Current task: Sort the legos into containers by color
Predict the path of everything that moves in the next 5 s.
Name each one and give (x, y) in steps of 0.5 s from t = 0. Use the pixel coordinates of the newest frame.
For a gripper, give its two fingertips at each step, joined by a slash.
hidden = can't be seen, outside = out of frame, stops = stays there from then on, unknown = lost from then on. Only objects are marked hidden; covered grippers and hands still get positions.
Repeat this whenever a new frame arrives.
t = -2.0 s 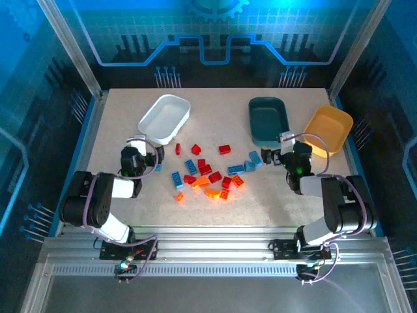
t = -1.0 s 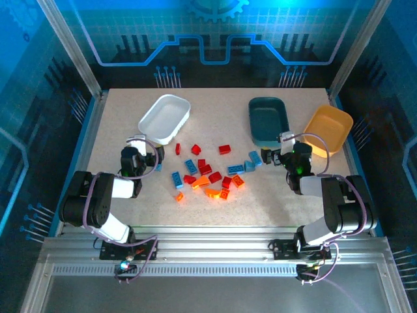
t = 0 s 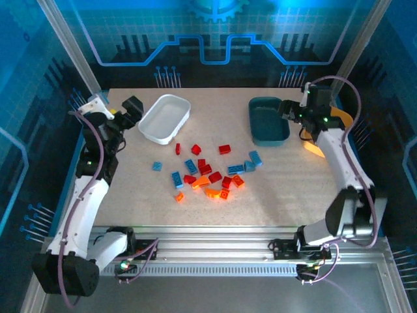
orange container: (328, 130) (328, 130) (331, 129) (310, 113) (251, 88) (229, 114) (229, 116) (229, 116) (229, 116) (228, 116) (225, 116)
robot's left gripper: (115, 110)/(134, 98) (149, 125)/(163, 117) (158, 131)/(173, 125) (165, 133)/(178, 130) (136, 117)/(150, 111) (134, 119)/(146, 113) (145, 119)/(155, 112) (163, 130)/(173, 124) (176, 121)/(185, 116) (168, 123)/(174, 120) (167, 137)/(167, 137)
robot's right gripper: (285, 108)/(303, 112) (298, 126)/(312, 132) (306, 135)/(307, 135) (303, 123)/(304, 123) (226, 110)/(227, 110) (212, 132)/(215, 131) (217, 127)/(229, 124) (274, 134)/(289, 135) (267, 131)/(281, 132) (255, 128)/(267, 127) (251, 131)/(262, 131)

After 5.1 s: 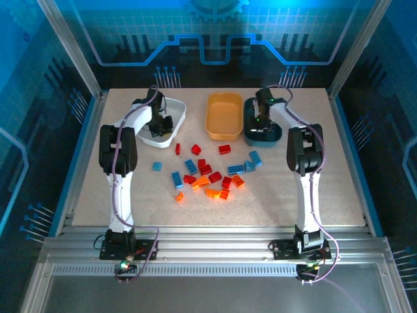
white container: (161, 122) (173, 123) (177, 119) (176, 122) stops
orange container: (224, 116) (219, 114) (214, 108) (214, 110) (214, 110) (214, 112) (214, 120) stops
dark teal container: (263, 122) (256, 119) (251, 119) (251, 119) (251, 119) (253, 119) (253, 119) (253, 119) (250, 119) stops
robot's left gripper: (169, 134)/(169, 134) (187, 126)/(188, 125) (189, 122)/(191, 121) (182, 120)/(190, 116) (173, 124)/(182, 120) (169, 130)/(178, 126) (170, 131)/(179, 127) (174, 148)/(184, 144) (173, 149)/(183, 144) (182, 147)/(193, 143) (197, 160)/(208, 158)
robot's right gripper: (249, 132)/(259, 132) (241, 125)/(252, 126) (237, 126)/(249, 126) (234, 121)/(247, 119) (217, 114)/(231, 111) (216, 125)/(227, 120) (214, 128)/(227, 122) (250, 116)/(262, 115) (239, 126)/(252, 124) (256, 138)/(270, 136) (250, 159)/(265, 158)

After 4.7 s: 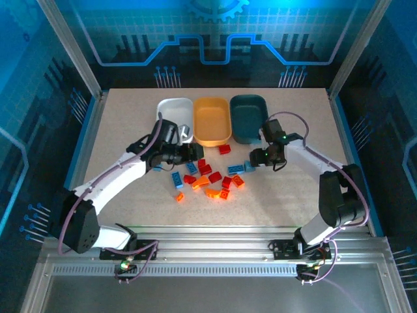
long blue lego brick: hidden (255, 158) (253, 144) (251, 130) (249, 125) (248, 127) stops
sloped orange lego brick: (201, 182) (201, 182) (201, 182) (201, 182) hidden hidden hidden hidden (211, 155) hidden hidden
robot's left gripper: (192, 157)/(203, 154) (196, 160)/(207, 158) (195, 160)/(206, 157) (190, 165)/(202, 163) (188, 184)/(200, 185) (189, 185)/(200, 188) (197, 181)/(204, 184) (198, 185)/(202, 186) (209, 146)/(213, 147) (212, 125)/(216, 125) (203, 131)/(219, 132)
robot's right gripper: (255, 162)/(269, 160) (248, 154)/(262, 153) (257, 160)/(263, 160) (255, 123)/(261, 122) (243, 120)/(256, 118) (250, 127)/(264, 127) (254, 134)/(269, 134) (254, 137)/(269, 137) (256, 143)/(271, 143) (260, 152)/(275, 152) (264, 151)/(279, 152)

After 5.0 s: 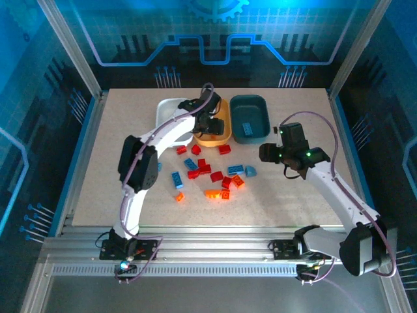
sloped red lego brick: (193, 174) (193, 174) (193, 174) hidden hidden hidden hidden (180, 134) stops
robot's left gripper: (203, 130)/(219, 131) (194, 169)/(210, 173) (186, 168)/(201, 171) (190, 179)/(204, 181) (190, 176)/(203, 179) (194, 177)/(199, 178) (181, 118)/(186, 118) (172, 123)/(185, 121) (156, 143)/(174, 137) (160, 188)/(179, 183) (166, 181)/(182, 176)
robot's right gripper: (264, 151)/(279, 152) (263, 155)/(279, 155) (261, 155)/(277, 155) (261, 158)/(277, 158) (261, 159)/(277, 158) (261, 159)/(277, 159) (257, 159)/(273, 159) (249, 162)/(264, 161) (234, 164)/(247, 161) (210, 172)/(222, 166) (218, 165)/(231, 159)

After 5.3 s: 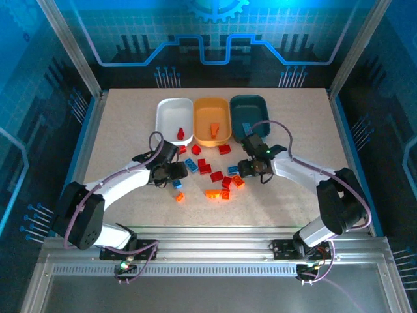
square red lego brick: (227, 183) (227, 183) (227, 183) (227, 183) (227, 183) hidden hidden hidden hidden (183, 119) (176, 123)
robot's left gripper: (165, 179)/(182, 173) (166, 175)/(183, 169) (163, 172)/(180, 166) (165, 167)/(182, 161) (178, 162)/(196, 158) (204, 174)/(222, 176) (218, 183)/(233, 187) (222, 181)/(230, 184) (220, 167)/(227, 169) (179, 119)/(185, 118) (172, 122)/(179, 121)
robot's right gripper: (244, 171)/(257, 168) (249, 171)/(260, 169) (250, 165)/(256, 164) (255, 116)/(260, 116) (246, 121)/(257, 119) (255, 127)/(268, 126) (264, 155)/(278, 155) (264, 156)/(276, 156) (264, 155)/(276, 155) (263, 158)/(275, 158) (255, 162)/(267, 161)

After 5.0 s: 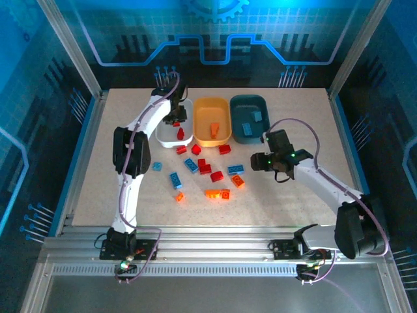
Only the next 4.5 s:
square orange lego brick: (238, 181) (238, 181) (238, 181) hidden hidden (219, 128) (220, 131) stops
robot's left gripper: (172, 122)/(179, 121) (164, 122)/(178, 120) (158, 158)/(175, 150) (159, 160)/(175, 153) (162, 161)/(177, 153) (162, 165)/(177, 157) (159, 168)/(174, 159) (151, 171)/(167, 163) (154, 169)/(170, 161) (153, 168)/(169, 159)
robot's right gripper: (255, 162)/(267, 161) (236, 170)/(249, 166) (231, 182)/(242, 177) (235, 179)/(240, 177) (223, 146)/(228, 144) (212, 124)/(221, 121) (218, 133)/(230, 128) (228, 170)/(242, 165) (226, 180)/(241, 179) (221, 163)/(236, 162)

